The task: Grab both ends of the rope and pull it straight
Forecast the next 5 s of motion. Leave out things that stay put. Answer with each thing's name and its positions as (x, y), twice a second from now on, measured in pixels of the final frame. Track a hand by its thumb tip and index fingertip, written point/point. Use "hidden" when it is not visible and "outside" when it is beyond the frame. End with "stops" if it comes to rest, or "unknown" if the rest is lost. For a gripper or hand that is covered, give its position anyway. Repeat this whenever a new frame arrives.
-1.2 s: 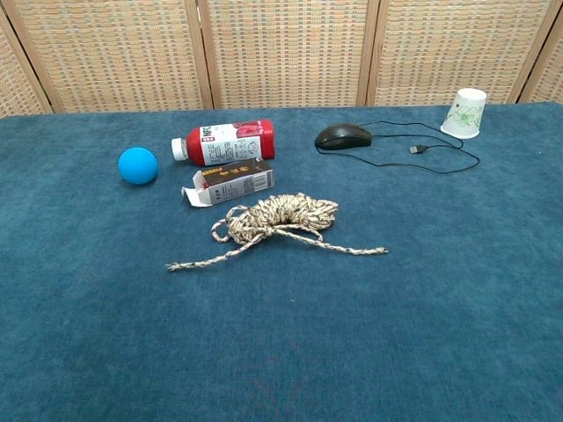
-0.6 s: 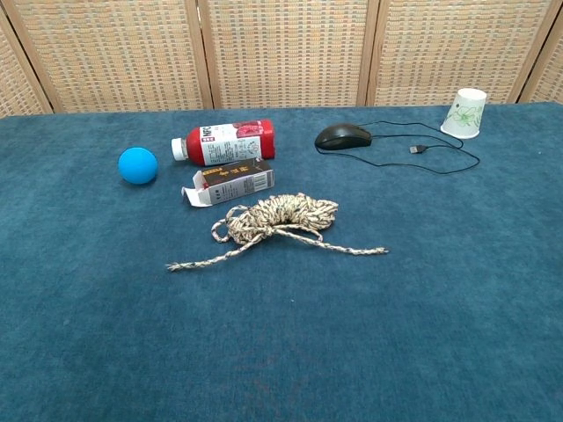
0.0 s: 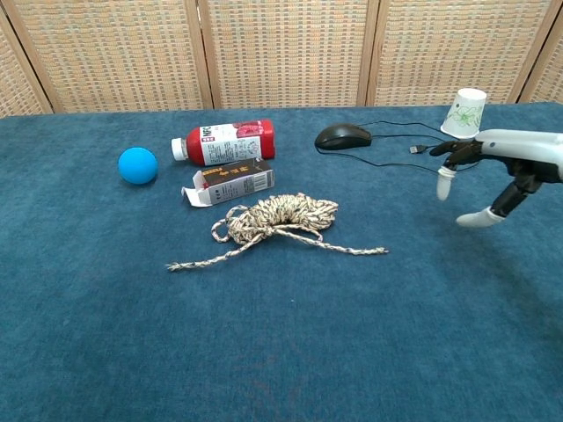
left robot hand: outside outside outside outside outside outside outside outside (60, 246)/(74, 209) (155, 259)/(165, 235) (169, 273)/(177, 249)
right robot hand: (458, 221)/(442, 198) (401, 239)/(391, 224) (391, 250)/(381, 236) (380, 256)/(372, 245) (377, 256)/(371, 247) (373, 251)/(369, 246) (369, 249)/(366, 245) (371, 244)/(368, 240) (376, 241)/(373, 237) (381, 242)/(378, 237) (381, 238)/(379, 234)

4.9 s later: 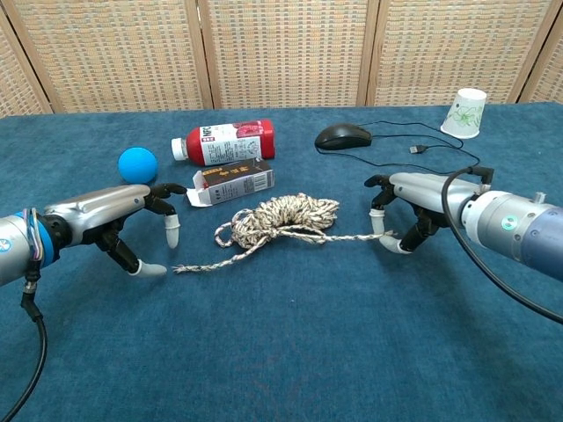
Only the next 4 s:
beige braided rope bundle: (281, 222) (281, 222) (281, 222) (282, 222) (282, 221) (276, 213) (265, 196) (261, 199) (246, 201)
left robot hand: (165, 271)/(173, 246) (186, 280)/(190, 259) (193, 277)/(194, 262) (192, 267)/(193, 261) (185, 258)/(182, 253) (128, 217)/(125, 211) (43, 171)/(41, 165) outside outside
right robot hand: (381, 238)/(379, 234) (381, 237)/(379, 233) (382, 236)/(379, 231) (383, 235)/(380, 230) (386, 232)/(384, 227) (409, 209)/(406, 204) (475, 178)/(472, 173) (519, 177)/(508, 149) (545, 179)/(512, 91)

